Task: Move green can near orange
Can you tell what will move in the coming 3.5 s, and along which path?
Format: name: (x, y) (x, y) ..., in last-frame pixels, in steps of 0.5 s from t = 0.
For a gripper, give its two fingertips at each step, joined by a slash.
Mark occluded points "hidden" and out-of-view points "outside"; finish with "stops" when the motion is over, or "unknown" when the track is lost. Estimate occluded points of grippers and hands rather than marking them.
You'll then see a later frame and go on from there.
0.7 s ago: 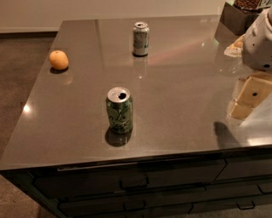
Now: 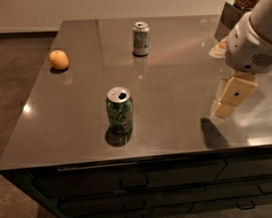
green can: (119, 110) (119, 110) (119, 110) (119, 110) (119, 110) (115, 112) (95, 124) (64, 137)
robot gripper: (210, 54)/(215, 122) (185, 60)/(192, 126) (161, 66)/(169, 129) (139, 73)/(149, 133) (129, 83)/(137, 126) (122, 92)/(126, 115) (117, 95)/(119, 106) (118, 94)/(119, 99)

